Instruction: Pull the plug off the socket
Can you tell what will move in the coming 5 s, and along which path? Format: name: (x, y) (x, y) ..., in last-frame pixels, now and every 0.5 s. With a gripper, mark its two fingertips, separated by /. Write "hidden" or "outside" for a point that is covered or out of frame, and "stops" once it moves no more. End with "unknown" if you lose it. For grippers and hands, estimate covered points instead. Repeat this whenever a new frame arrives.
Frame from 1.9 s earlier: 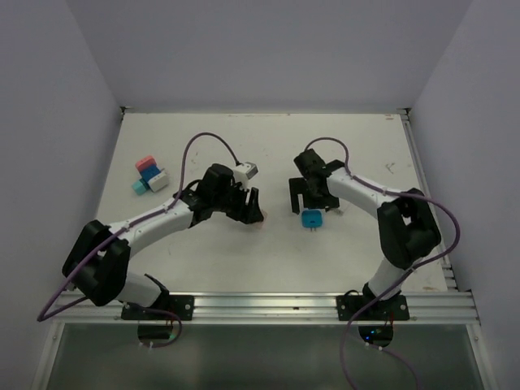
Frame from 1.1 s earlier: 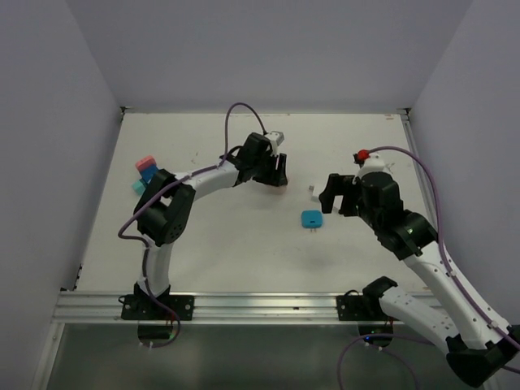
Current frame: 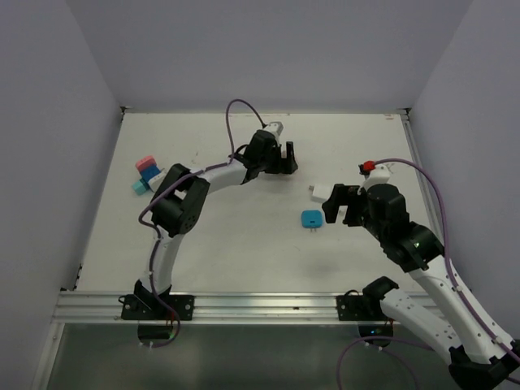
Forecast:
dark blue cube socket: (150, 173) (150, 173) (150, 173) (150, 173) (150, 173) (150, 173) (151, 173) (194, 177) (240, 204) (244, 209) (244, 209)
pink plug: (145, 163) (145, 163) hidden hidden hidden hidden hidden hidden (252, 197) stops
white flat plug: (158, 181) hidden (158, 181) (158, 181) (158, 181) (158, 181) (160, 181) (198, 188) (234, 216) (240, 219) (240, 219)
small teal plug: (140, 187) hidden (140, 187) (140, 187) (140, 187) (140, 187) (141, 186) (181, 186) (222, 204) (227, 205) (227, 206)
robot's left gripper: (275, 166)/(296, 167) (224, 140)/(248, 135) (140, 164)/(162, 150) (140, 176)/(155, 166) (138, 176)/(154, 166) (140, 175)/(156, 165) (144, 173)/(158, 165) (195, 176)/(210, 174) (230, 198)/(248, 207) (217, 189)/(240, 191) (199, 215)/(220, 207)
robot's right gripper: (324, 205)/(353, 203) (320, 207)/(349, 205) (313, 211)/(340, 208) (312, 214)/(339, 209) (312, 214)/(339, 210) (312, 215)/(339, 210) (312, 216)/(339, 211) (311, 216)/(338, 211) (307, 217)/(332, 213) (281, 213)/(302, 205) (246, 196)/(262, 185)

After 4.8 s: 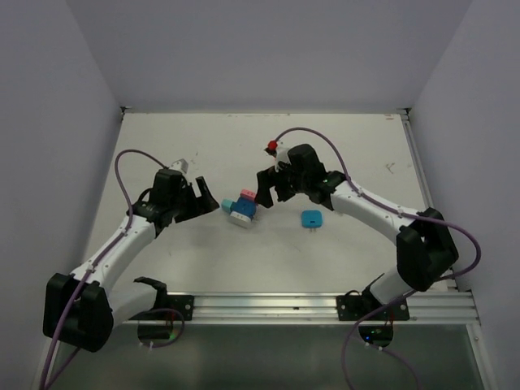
dark blue cube socket: (244, 209) (244, 209) (241, 214) (239, 219) (236, 222) (238, 223) (240, 223) stops
pink plug: (249, 196) (249, 197) (250, 203) (251, 210) (251, 212) (251, 211) (253, 212) stops
white flat plug: (240, 219) (240, 219) (235, 224) (230, 228) (227, 231) (229, 232) (232, 233) stops
small teal plug: (227, 206) (227, 206) (228, 207) (228, 208) (228, 209) (231, 209) (234, 209) (234, 208) stops
robot's left gripper: (196, 213)/(218, 205) (203, 219)/(223, 211) (210, 217)/(228, 207) (211, 220)/(230, 211) (212, 219)/(231, 211) (217, 218)/(236, 211) (224, 217)/(243, 208) (220, 220)/(241, 208) (222, 227)/(241, 213) (226, 227)/(243, 212) (227, 231)/(245, 217)
robot's right gripper: (256, 200)/(275, 189) (245, 198)/(256, 190) (251, 200)/(254, 198) (255, 210)/(258, 210) (251, 208)/(253, 208) (253, 209)/(256, 209) stops

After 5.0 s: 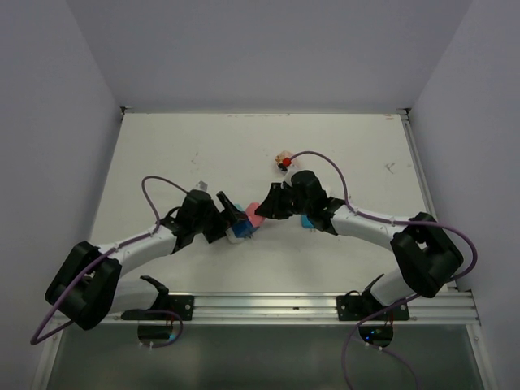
dark blue cube socket: (243, 227) (244, 227) (240, 226) (235, 224) (230, 223) (226, 222) (233, 219) stops
pink plug: (255, 214) (256, 215) (262, 211) (269, 206) (279, 203) (288, 203) (289, 207) stops
white flat plug: (234, 235) (235, 235) (231, 234) (225, 232) (220, 231) (215, 230) (223, 216) stops
robot's left gripper: (228, 231)/(246, 217) (231, 230)/(246, 218) (229, 231)/(245, 219) (232, 227)/(248, 215) (212, 226)/(230, 214) (210, 221)/(231, 214) (222, 211)/(243, 215) (231, 191)/(255, 200) (219, 208)/(241, 202) (218, 211)/(237, 208) (215, 207)/(233, 206)
robot's right gripper: (256, 212)/(259, 211) (257, 212)/(260, 212) (259, 213)/(262, 213) (267, 210)/(270, 211) (279, 202)/(282, 203) (292, 203)/(295, 205) (289, 200)/(304, 207) (296, 197)/(314, 201) (298, 206)/(316, 208) (277, 218)/(293, 219) (242, 211)/(259, 214)

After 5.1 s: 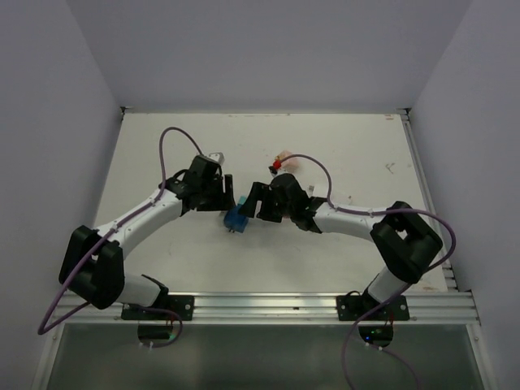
dark blue cube socket: (236, 219) (236, 218) (236, 217) (237, 217) (239, 216) (240, 217) (240, 217) (242, 218) (250, 223) stops
white flat plug: (225, 214) (222, 215) (219, 216) (219, 217) (220, 219) (221, 220) (222, 220) (224, 220) (232, 225) (232, 228) (230, 230)
robot's left gripper: (216, 207)/(234, 206) (216, 212)/(229, 211) (209, 212)/(217, 211) (207, 219)/(220, 216) (209, 223)/(222, 219) (207, 220)/(225, 214) (185, 210)/(207, 203) (181, 215)/(204, 208) (202, 228)/(220, 220) (219, 228)/(234, 222) (223, 226)/(231, 223)
robot's right gripper: (239, 211)/(257, 215) (236, 217)/(253, 221) (237, 216)/(252, 220) (239, 215)/(254, 218) (241, 214)/(258, 216) (243, 213)/(265, 213) (226, 209)/(254, 207) (232, 215)/(254, 214) (241, 219)/(259, 219) (242, 223)/(260, 224) (239, 224)/(256, 225)

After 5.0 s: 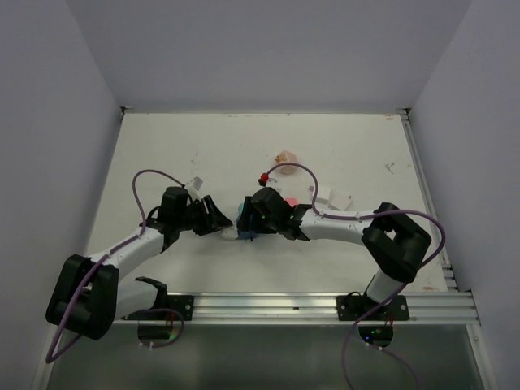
dark blue cube socket: (249, 227) (249, 226) (251, 223) (268, 219) (276, 216) (283, 220) (283, 229) (277, 238) (262, 235) (255, 233) (254, 232)
white flat plug: (230, 230) (229, 229) (232, 227) (221, 215) (221, 208) (230, 195) (235, 189) stops
small teal plug: (244, 209) (245, 208) (247, 205) (266, 201) (273, 198) (276, 203) (274, 214) (265, 223) (249, 220) (243, 218) (243, 217)
robot's left gripper: (223, 226)/(231, 223) (227, 224)/(230, 222) (229, 221)/(232, 219) (220, 212)/(223, 210) (212, 201)/(215, 199) (228, 189)/(230, 187) (228, 187)/(243, 176) (207, 190)/(227, 181) (213, 222)/(232, 211) (231, 218)/(247, 205) (237, 217)/(250, 207)
robot's right gripper: (239, 224)/(256, 225) (240, 224)/(256, 225) (244, 221)/(260, 222) (261, 217)/(278, 220) (268, 215)/(286, 215) (277, 221)/(294, 216) (278, 231)/(294, 223) (272, 240)/(285, 230) (255, 238)/(268, 227) (250, 235)/(263, 225) (249, 234)/(263, 226)

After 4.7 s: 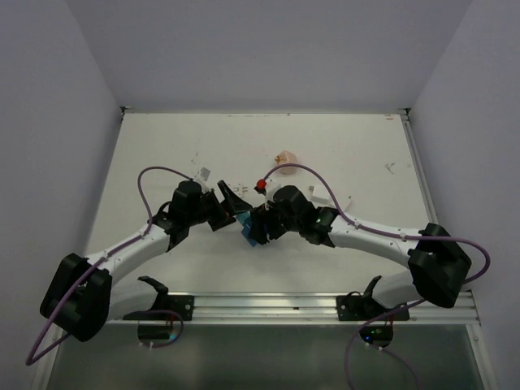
dark blue cube socket: (254, 232) (253, 232) (253, 231) (251, 230) (263, 242) (278, 231) (296, 221) (305, 219) (309, 200) (312, 174) (312, 165)
small teal plug: (243, 217) (243, 217) (244, 217) (241, 213) (223, 175) (220, 186) (233, 208) (241, 210) stops
robot's left gripper: (236, 218)/(251, 207) (239, 217)/(250, 208) (240, 214)/(248, 208) (236, 209)/(243, 203) (208, 158)/(216, 152) (214, 178)/(223, 173) (231, 210)/(242, 209) (231, 207)/(250, 207) (217, 184)/(245, 183) (161, 185)/(192, 182) (149, 191)/(180, 185)
robot's right gripper: (250, 235)/(263, 225) (248, 233)/(262, 224) (248, 233)/(262, 225) (246, 231)/(260, 223) (260, 252)/(274, 243) (269, 233)/(285, 224) (292, 217)/(310, 211) (298, 221)/(317, 216) (311, 204)/(331, 204) (310, 166)/(327, 169) (305, 158)/(322, 160)

